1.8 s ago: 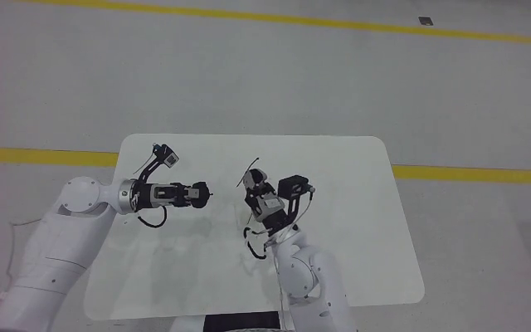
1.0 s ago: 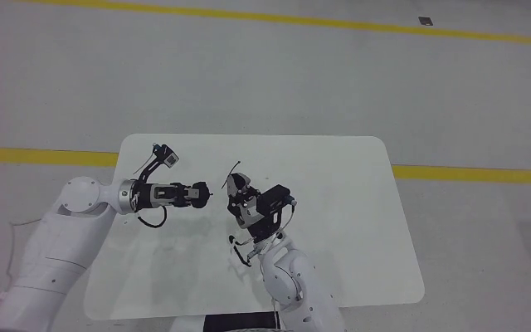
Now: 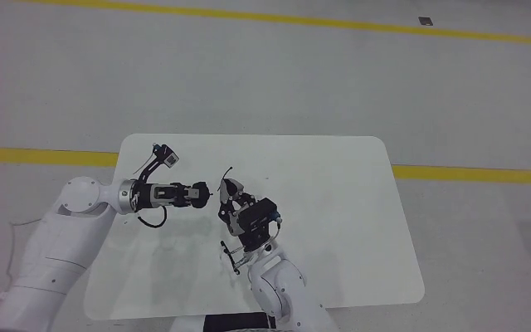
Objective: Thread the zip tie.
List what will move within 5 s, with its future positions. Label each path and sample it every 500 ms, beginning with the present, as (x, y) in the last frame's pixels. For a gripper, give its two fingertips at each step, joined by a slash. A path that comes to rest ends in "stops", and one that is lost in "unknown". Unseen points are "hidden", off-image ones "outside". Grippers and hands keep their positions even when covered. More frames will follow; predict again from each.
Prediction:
black zip tie: (224, 178) (222, 179) (220, 179) (219, 179) (218, 179) (217, 181) stops
right gripper: (222, 180)/(225, 178) (220, 181)/(223, 179) (218, 182)/(221, 180) (217, 182)/(220, 180) (217, 182)/(220, 180) (217, 183)/(219, 181) (215, 183)/(217, 182) stops

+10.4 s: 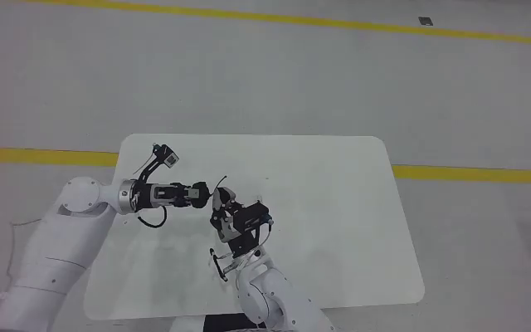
black zip tie: (217, 187) (217, 187) (218, 189) (218, 190) (217, 190) (213, 182) (209, 175) (205, 167) (205, 165) (210, 166) (212, 167)
black zip tie head: (211, 194) (211, 194) (211, 194) (211, 194) (211, 194) (209, 188) (206, 181) (204, 175) (206, 176) (211, 177) (213, 178)
left gripper: (208, 193)/(208, 196) (208, 193)/(208, 196) (208, 193)/(208, 196) (208, 193)/(208, 196) (208, 193)/(208, 196) (205, 187)/(206, 190) (203, 181)/(203, 184) (200, 175)/(201, 178) (202, 175)/(202, 177) (206, 176)/(207, 179) (209, 177)/(209, 179)
right gripper: (215, 189)/(218, 188) (215, 189)/(218, 188) (212, 190)/(223, 184) (208, 195)/(236, 185) (204, 199)/(248, 186) (211, 201)/(241, 189) (217, 203)/(233, 191) (224, 204)/(226, 194) (224, 202)/(247, 182) (219, 203)/(251, 178) (217, 201)/(246, 178)

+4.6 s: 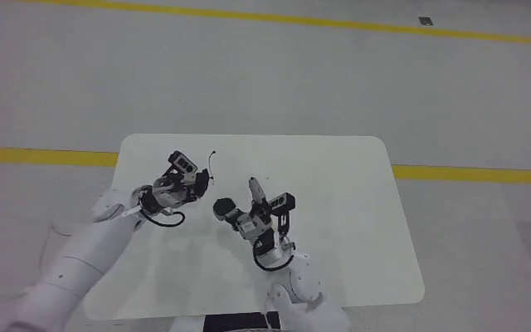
right gripper: (218, 203)/(251, 178) (217, 200)/(245, 178) (216, 196)/(238, 179) (215, 193)/(232, 179) (216, 190)/(229, 179) (216, 186)/(227, 179) (216, 184)/(224, 177) (215, 183)/(222, 177) stops

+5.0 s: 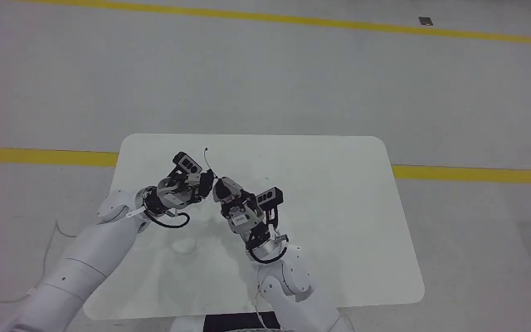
black zip tie: (210, 165) (212, 166) (211, 169) (213, 173) (217, 175) (222, 176) (225, 176) (227, 176) (230, 175) (232, 178) (232, 180)
right gripper: (218, 180)/(222, 178) (220, 181)/(223, 178) (222, 180)/(225, 178) (227, 179)/(230, 176) (233, 178)/(236, 174) (237, 176)/(240, 172) (239, 175)/(243, 172) (242, 174)/(245, 171) (247, 173)/(250, 170) (252, 172)/(256, 168) (251, 172)/(258, 168)

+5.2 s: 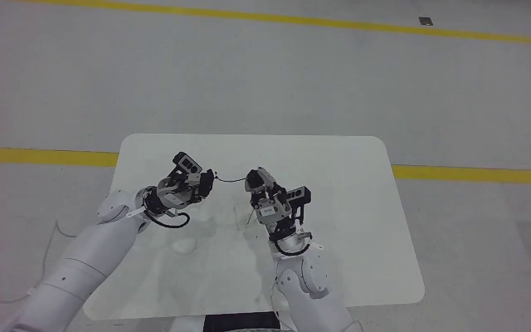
right gripper: (250, 173)/(259, 168) (244, 176)/(258, 166) (233, 181)/(246, 171) (227, 184)/(236, 176) (230, 182)/(237, 177) (236, 179)/(241, 175) (248, 175)/(252, 172) (267, 170)/(275, 166) (265, 175)/(295, 160) (262, 180)/(301, 162) (283, 172)/(317, 156)

